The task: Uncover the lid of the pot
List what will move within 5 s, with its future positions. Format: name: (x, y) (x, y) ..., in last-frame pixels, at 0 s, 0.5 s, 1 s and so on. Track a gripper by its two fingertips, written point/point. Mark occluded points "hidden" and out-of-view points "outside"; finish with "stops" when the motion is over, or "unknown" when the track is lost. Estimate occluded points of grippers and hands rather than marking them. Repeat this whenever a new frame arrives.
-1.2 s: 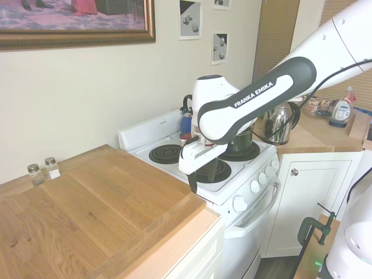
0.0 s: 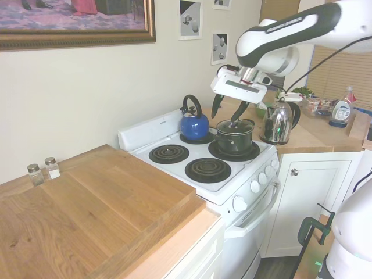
glass pot lid: (235, 126) (235, 126) (235, 126) (235, 126) (234, 126) (234, 125) (235, 123) (236, 115) (222, 108) (177, 126) (135, 156)
robot gripper: (212, 117)/(232, 122) (216, 117)/(235, 121) (219, 117)/(237, 120) (222, 116)/(239, 120) (226, 117)/(237, 119) (230, 118)/(235, 119) (234, 116)/(236, 117) (236, 107)/(238, 108) (221, 100)/(224, 101) (174, 117)/(177, 116) (131, 148)/(134, 147)

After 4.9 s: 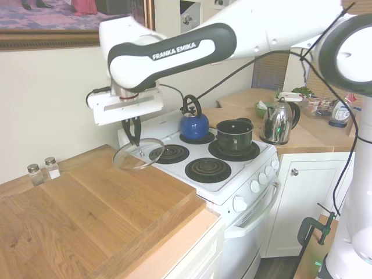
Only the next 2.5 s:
glass pot lid: (139, 153) (114, 172) (99, 183) stops
robot gripper: (134, 145)/(138, 145) (108, 164)/(112, 163) (94, 176)/(98, 174) (95, 177)/(99, 176) (96, 178)/(99, 176) (91, 178)/(101, 174)

